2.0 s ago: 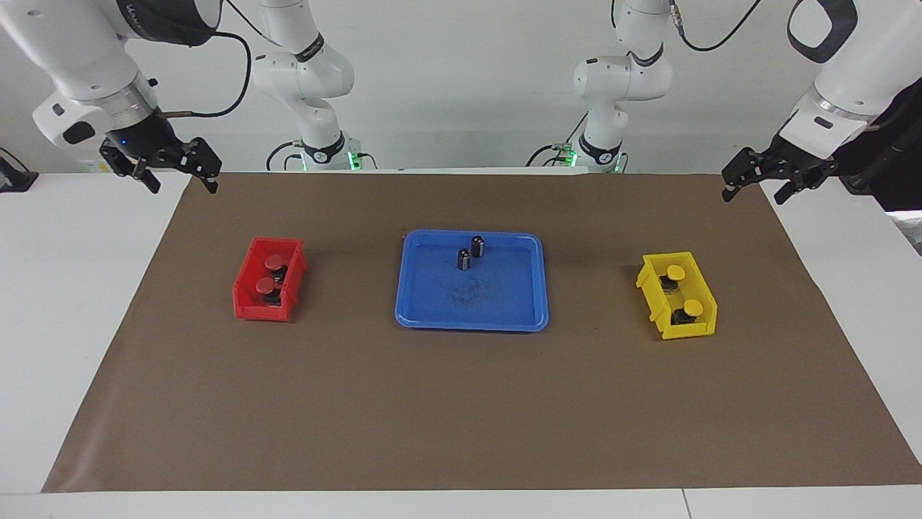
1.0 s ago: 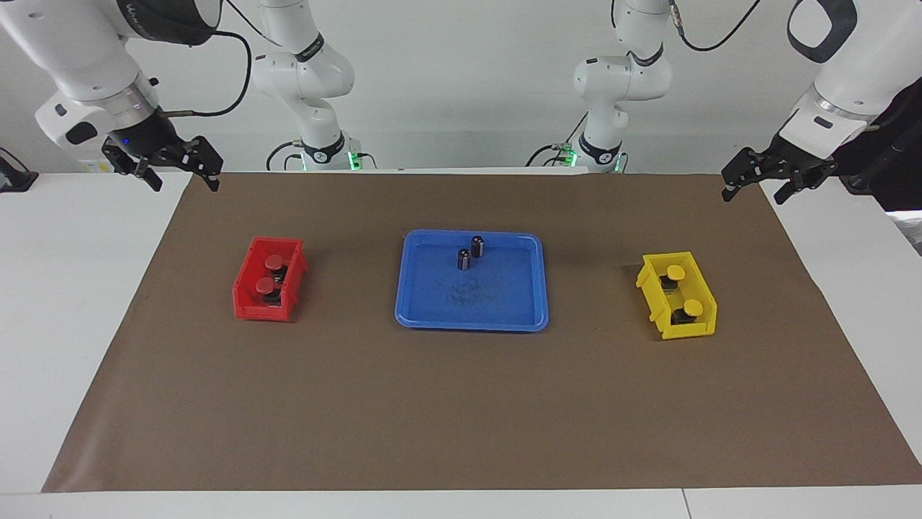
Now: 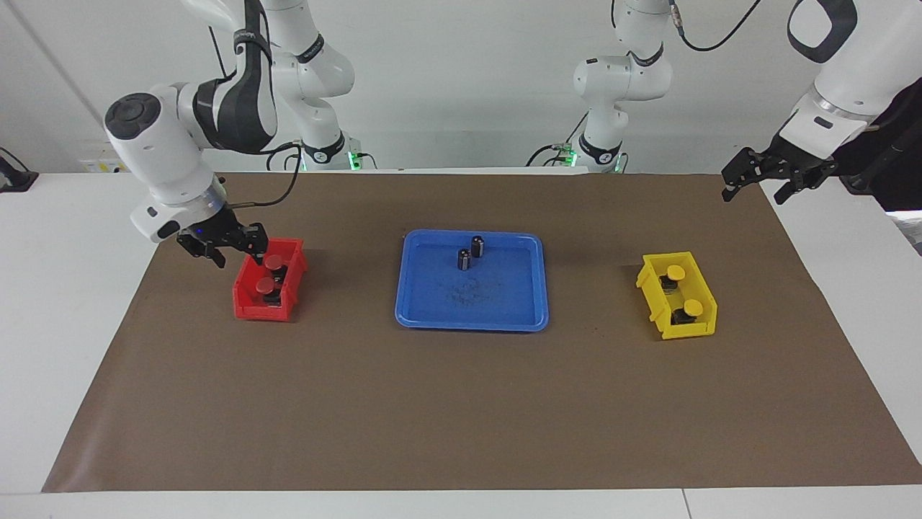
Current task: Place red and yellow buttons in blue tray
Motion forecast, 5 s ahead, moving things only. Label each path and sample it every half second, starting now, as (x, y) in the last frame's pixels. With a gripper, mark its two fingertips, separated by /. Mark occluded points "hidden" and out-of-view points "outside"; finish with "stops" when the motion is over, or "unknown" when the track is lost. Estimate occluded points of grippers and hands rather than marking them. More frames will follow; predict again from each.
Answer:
red push button: (268, 290) (268, 290) (268, 290) (268, 290) (268, 290) (268, 290) (268, 290) (260, 279) (377, 277) (446, 291) (459, 293)
robot's right gripper: (222, 264)/(258, 262) (238, 277)/(267, 276) (242, 283)/(271, 282) (245, 286)/(273, 285) (247, 288)/(275, 286) (251, 290)/(278, 289) (256, 292)/(279, 291) (249, 281)/(268, 279) (369, 274)/(388, 276) (446, 289)/(463, 293) (452, 291)/(469, 294)

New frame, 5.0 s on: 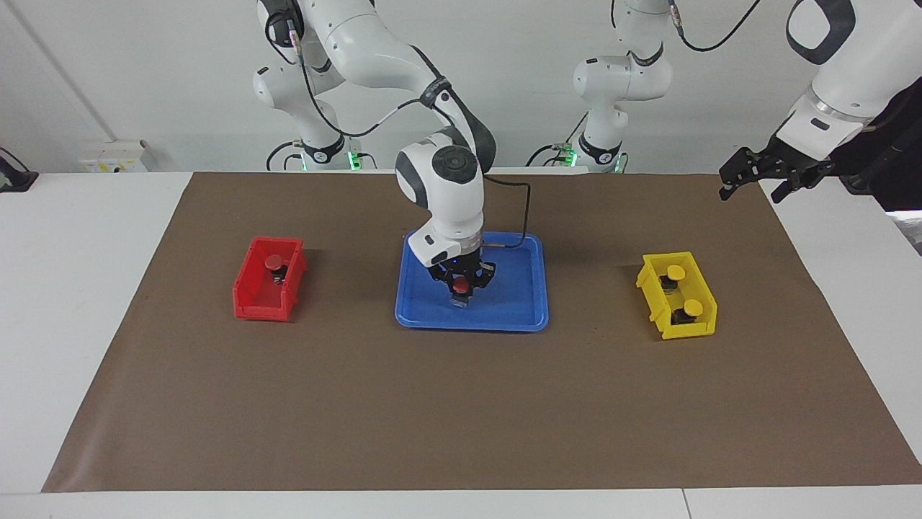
red push button: (275, 268) (275, 268) (275, 268) (275, 268) (275, 268) (275, 268) (275, 268) (275, 268) (287, 266) (317, 260) (370, 265)
yellow push button: (687, 311) (687, 311) (687, 311) (693, 307) (705, 295) (645, 291) (543, 294) (505, 297) stops
robot's left gripper: (727, 196)/(775, 198) (708, 242)/(753, 243) (684, 300)/(717, 300) (678, 311)/(708, 311) (697, 307)/(715, 306) (638, 293)/(658, 294) (522, 290)/(540, 293) (498, 300)/(516, 302) (484, 297)/(520, 298) (550, 258)/(593, 259) (663, 240)/(709, 241)
robot's right gripper: (452, 291)/(469, 294) (447, 290)/(475, 295) (342, 273)/(379, 277) (259, 249)/(291, 246) (260, 259)/(289, 256) (257, 264)/(286, 261) (257, 268)/(285, 265) (265, 269)/(285, 267) (263, 263)/(279, 261) (271, 252)/(289, 250) (394, 265)/(411, 267)

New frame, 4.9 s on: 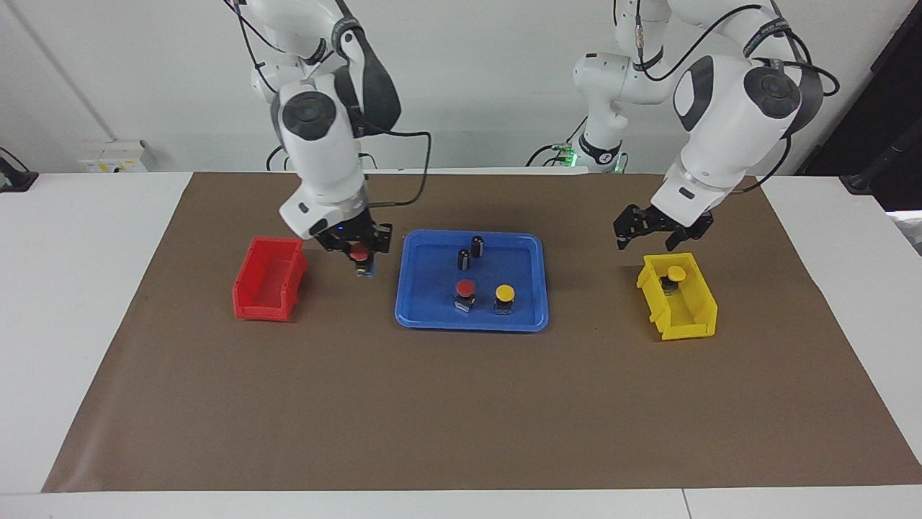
red push button: (362, 261) (402, 280) (420, 287) stops
yellow push button: (671, 278) (671, 278) (671, 278) (671, 278) (672, 279) (683, 265) (589, 275) (534, 283) (529, 290) stops
robot's left gripper: (645, 243)/(691, 244) (703, 253)/(745, 253) (675, 274)/(705, 274) (665, 273)/(694, 273) (664, 277)/(685, 277) (691, 257)/(710, 258) (565, 272)/(584, 272) (518, 280)/(536, 281) (522, 287)/(539, 287) (523, 291)/(541, 291) (531, 289)/(556, 289)
robot's right gripper: (379, 261)/(396, 262) (401, 280)/(418, 281) (412, 287)/(428, 288) (405, 288)/(435, 289) (321, 260)/(366, 267) (195, 206)/(243, 210) (157, 198)/(211, 201) stops

